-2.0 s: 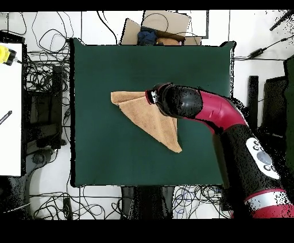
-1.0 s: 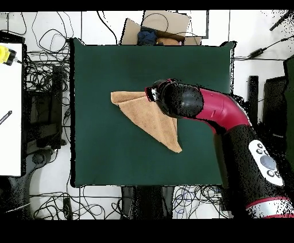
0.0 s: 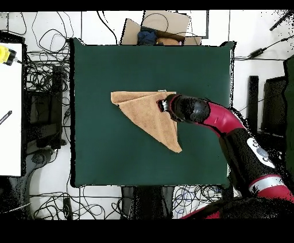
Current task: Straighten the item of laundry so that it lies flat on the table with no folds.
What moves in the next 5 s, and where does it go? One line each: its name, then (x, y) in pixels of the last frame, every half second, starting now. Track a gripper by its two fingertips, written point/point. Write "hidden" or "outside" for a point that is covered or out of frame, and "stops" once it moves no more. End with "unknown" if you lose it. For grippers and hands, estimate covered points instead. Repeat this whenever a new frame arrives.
gripper: (158, 102)/(166, 99) (162, 106)/(169, 103) (162, 103)/(170, 100) (159, 101)/(167, 98) (158, 101)/(166, 98) (154, 103)/(161, 99) (151, 104)/(158, 100) (154, 103)/(154, 103) (154, 103)/(154, 103) (152, 108)/(152, 108) (144, 130)/(144, 130)

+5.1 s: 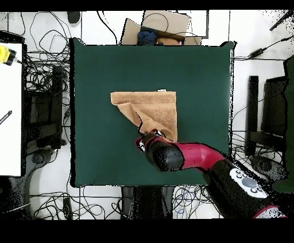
orange towel: (150, 116) (147, 119) (146, 130) (142, 145) (141, 150) stops
gripper: (143, 135)/(143, 135) (136, 152)/(136, 152) (131, 168)/(131, 168) (124, 185)/(124, 185) (125, 172)/(130, 170) (129, 166)/(137, 163) (126, 182)/(134, 178) (118, 189)/(127, 184) (116, 174)/(124, 169) (112, 155)/(121, 150) (109, 145)/(118, 140)

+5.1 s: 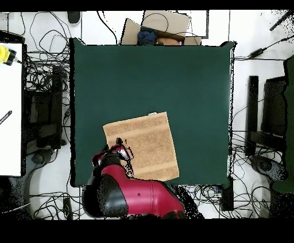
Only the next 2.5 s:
gripper: (109, 145)/(118, 140) (101, 142)/(110, 136) (96, 137)/(106, 131) (90, 137)/(99, 130) (87, 128)/(96, 122) (87, 123)/(97, 116)

